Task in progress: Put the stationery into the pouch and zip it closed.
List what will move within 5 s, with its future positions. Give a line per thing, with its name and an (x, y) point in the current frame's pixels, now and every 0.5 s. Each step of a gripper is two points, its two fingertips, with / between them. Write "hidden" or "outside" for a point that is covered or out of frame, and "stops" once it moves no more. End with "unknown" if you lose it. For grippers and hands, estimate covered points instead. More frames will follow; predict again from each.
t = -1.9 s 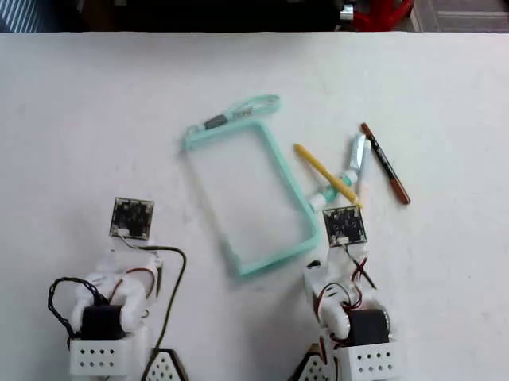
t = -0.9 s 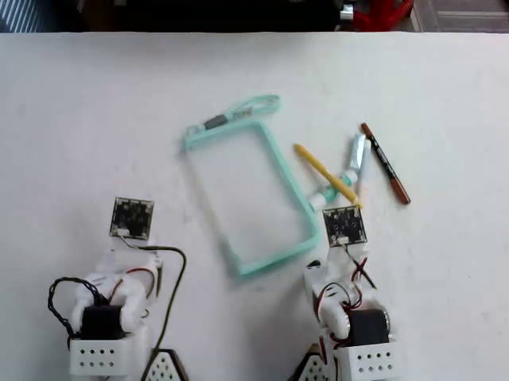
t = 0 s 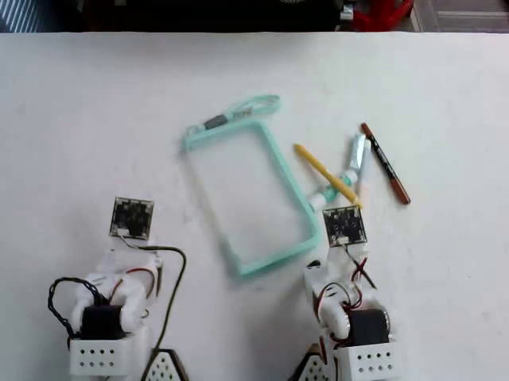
left gripper: (130, 256)/(139, 257) (130, 256)/(139, 257) (130, 256)/(139, 257) (130, 256)/(139, 257) (130, 256)/(139, 257) (130, 256)/(139, 257) (130, 256)/(139, 257) (140, 252)/(148, 255) (165, 244)/(171, 251) (165, 216)/(177, 223) (136, 183)/(179, 188)
right gripper: (317, 261)/(326, 262) (316, 261)/(325, 262) (295, 267)/(305, 265) (262, 284)/(272, 279) (262, 284)/(272, 279) (257, 255)/(268, 248) (252, 226)/(265, 217) (266, 201)/(280, 192) (310, 183)/(326, 177) (327, 175)/(344, 171) (326, 176)/(343, 172)

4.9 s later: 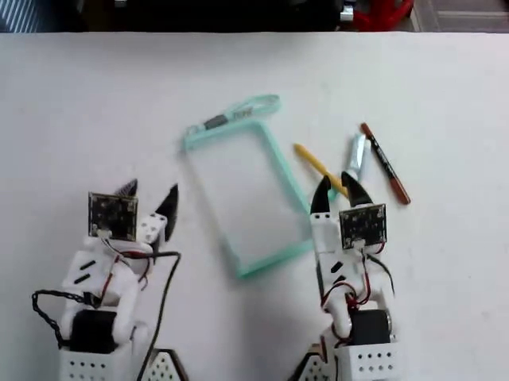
left gripper: (136, 179)/(177, 183) (137, 198)/(189, 207) (137, 210)/(202, 225) (148, 218)/(202, 245) (155, 218)/(204, 247) (155, 218)/(204, 247) (155, 240)/(188, 251) (163, 228)/(189, 237) (159, 193)/(185, 200) (155, 188)/(187, 196) (153, 193)/(198, 207)

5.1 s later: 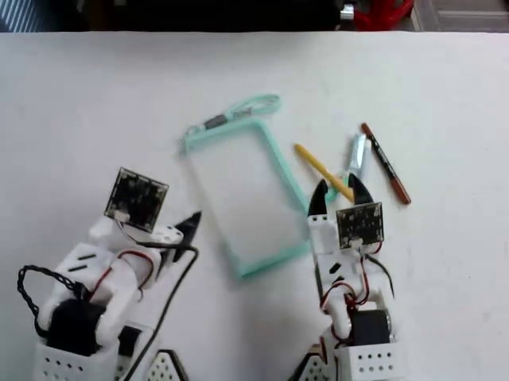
clear pouch with teal zipper: (250, 197) (250, 197) (250, 197) (250, 197) (250, 197) (250, 197) (252, 201) (261, 216) (277, 236) (289, 248) (291, 251)
white and teal glue stick: (333, 190) (333, 190) (333, 190) (333, 190) (333, 190) (333, 190) (334, 191) (337, 192) (342, 194) (345, 195) (347, 196)
left gripper: (153, 194)/(201, 210) (150, 211)/(196, 225) (153, 213)/(193, 233) (148, 159)/(191, 173) (167, 111)/(203, 124) (165, 115)/(199, 121) (181, 127)/(199, 134) (197, 146)/(206, 152) (209, 166)/(216, 173) (222, 156)/(232, 164) (230, 146)/(251, 163)
right gripper: (324, 179)/(351, 173) (324, 179)/(351, 173) (320, 179)/(346, 173) (320, 179)/(346, 173) (320, 179)/(346, 173) (319, 180)/(346, 175) (319, 180)/(346, 175) (312, 186)/(338, 177) (299, 197)/(314, 190) (304, 191)/(314, 186) (313, 182)/(325, 178)

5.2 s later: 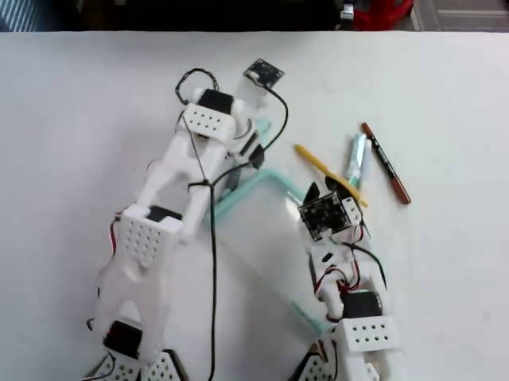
clear pouch with teal zipper: (291, 251) (291, 251) (288, 246) (286, 242) (245, 193) (191, 137) (200, 154) (241, 124) (234, 150) (229, 144) (216, 141)
left gripper: (231, 147)/(258, 168) (225, 156)/(252, 175) (226, 147)/(246, 161) (227, 138)/(240, 147) (216, 79)/(228, 83) (203, 8)/(218, 9) (217, 19)/(229, 21) (240, 4)/(251, 7) (247, 24)/(259, 28) (242, 17)/(253, 21) (212, 6)/(223, 10)
right gripper: (314, 182)/(326, 177) (314, 182)/(326, 177) (314, 182)/(326, 177) (314, 182)/(326, 177) (319, 179)/(330, 175) (325, 176)/(337, 172) (328, 176)/(341, 171) (328, 176)/(341, 171) (328, 176)/(341, 171) (316, 179)/(363, 173) (289, 200)/(350, 184)

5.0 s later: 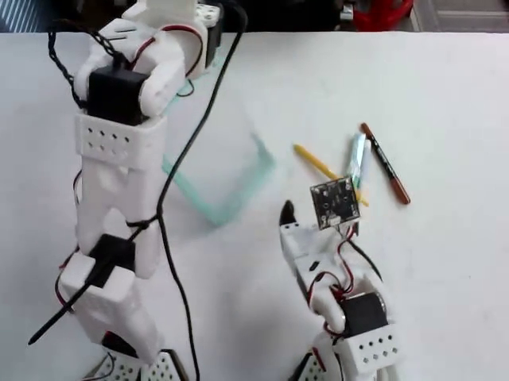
clear pouch with teal zipper: (216, 141) (224, 150) (229, 160) (232, 165) (226, 151) (237, 145) (242, 148) (246, 147) (239, 147) (240, 147) (245, 151)
left gripper: (212, 6)/(223, 10) (231, 7)/(243, 11) (240, 5)/(254, 10) (244, 4)/(258, 9) (222, 1)/(235, 5) (227, 2)/(239, 6) (231, 6)/(243, 10) (239, 11)/(251, 14) (226, 7)/(238, 10) (188, 6)/(212, 13) (103, 39)/(148, 46)
right gripper: (289, 200)/(350, 184) (289, 202)/(353, 186) (302, 203)/(366, 191) (311, 205)/(377, 196) (301, 207)/(374, 198) (261, 220)/(334, 191) (222, 215)/(279, 178) (223, 203)/(286, 167) (229, 191)/(279, 168) (250, 180)/(274, 174) (262, 186)/(275, 179)

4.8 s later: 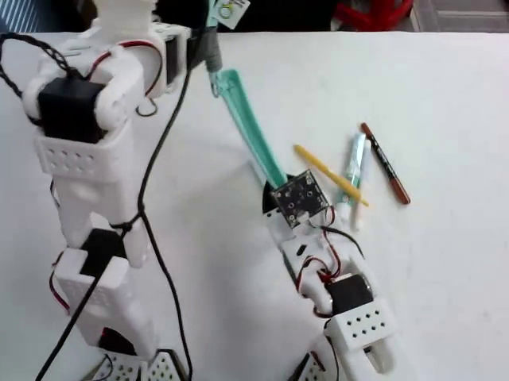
clear pouch with teal zipper: (254, 147) (231, 157) (223, 152) (232, 148) (262, 147) (272, 150) (282, 154) (281, 159) (229, 190) (237, 121) (228, 114)
left gripper: (163, 16)/(204, 28) (12, 73)/(64, 73) (80, 139)/(130, 167) (111, 143)/(167, 159) (127, 154)/(185, 155) (157, 162)/(207, 168) (186, 169)/(230, 181) (184, 168)/(227, 181) (159, 172)/(204, 179) (158, 174)/(204, 179) (157, 174)/(208, 175)
right gripper: (268, 181)/(282, 174) (254, 194)/(264, 187) (247, 191)/(258, 183) (253, 179)/(269, 172) (272, 175)/(289, 170) (286, 183)/(301, 176) (299, 191)/(313, 183) (299, 199)/(313, 190) (264, 222)/(269, 198) (267, 145)/(278, 133) (256, 144)/(270, 131)

